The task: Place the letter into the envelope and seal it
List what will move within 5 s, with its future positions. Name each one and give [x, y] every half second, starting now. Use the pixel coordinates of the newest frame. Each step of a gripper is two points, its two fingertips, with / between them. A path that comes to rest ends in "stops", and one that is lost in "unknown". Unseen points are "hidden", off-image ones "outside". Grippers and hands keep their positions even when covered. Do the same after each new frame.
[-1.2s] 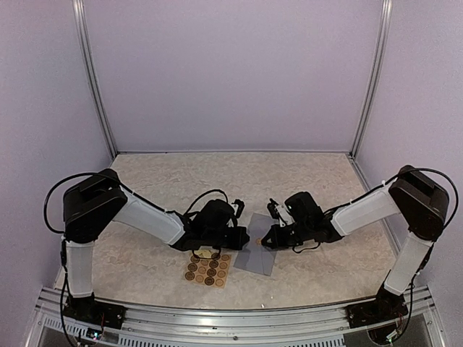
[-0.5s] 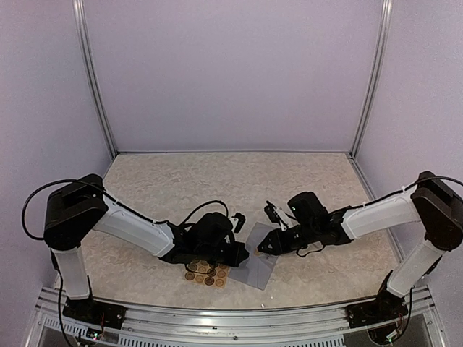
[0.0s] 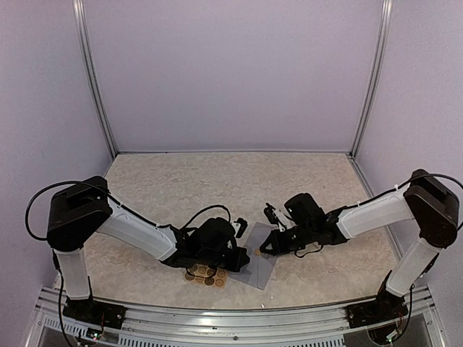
grey envelope: [258, 254] [258, 254] [258, 254] [258, 254] [261, 256] [264, 258] [267, 259] stops
robot's left gripper: [248, 260]/[248, 260] [248, 260]/[248, 260] [248, 260]/[248, 260] [247, 259]/[248, 259] [247, 259]/[247, 259] [246, 257]/[247, 258] [247, 257]/[247, 257] [247, 257]/[247, 257] [248, 253]/[252, 254] [233, 202]/[253, 204] [229, 216]/[239, 217]
robot's right gripper: [261, 250]/[261, 250] [257, 251]/[257, 251] [254, 252]/[254, 252] [257, 250]/[257, 250] [260, 252]/[261, 252] [264, 253]/[264, 253] [269, 254]/[269, 254] [271, 254]/[271, 254] [279, 254]/[280, 254] [274, 227]/[292, 225] [270, 240]/[275, 239]

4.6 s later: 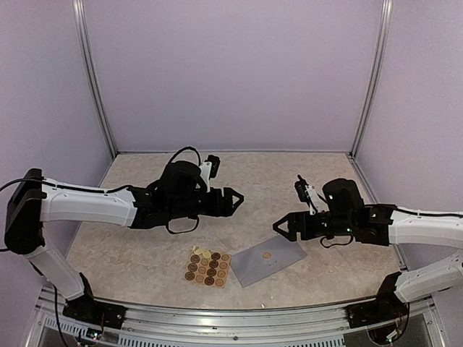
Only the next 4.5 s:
robot's left gripper: [222, 198]/[243, 199] [241, 231]/[248, 233] [257, 257]/[260, 258] [256, 259]/[257, 259] [255, 258]/[256, 258] [255, 257]/[255, 257] [242, 237]/[260, 240] [195, 192]/[215, 191] [102, 185]/[120, 176] [89, 185]/[111, 177]
robot's right gripper: [274, 226]/[292, 224] [268, 244]/[272, 244] [265, 255]/[266, 255] [263, 257]/[263, 257] [265, 258]/[266, 258] [269, 259]/[269, 259] [267, 252]/[284, 249] [277, 214]/[298, 213] [340, 185]/[361, 190] [351, 186]/[375, 189]

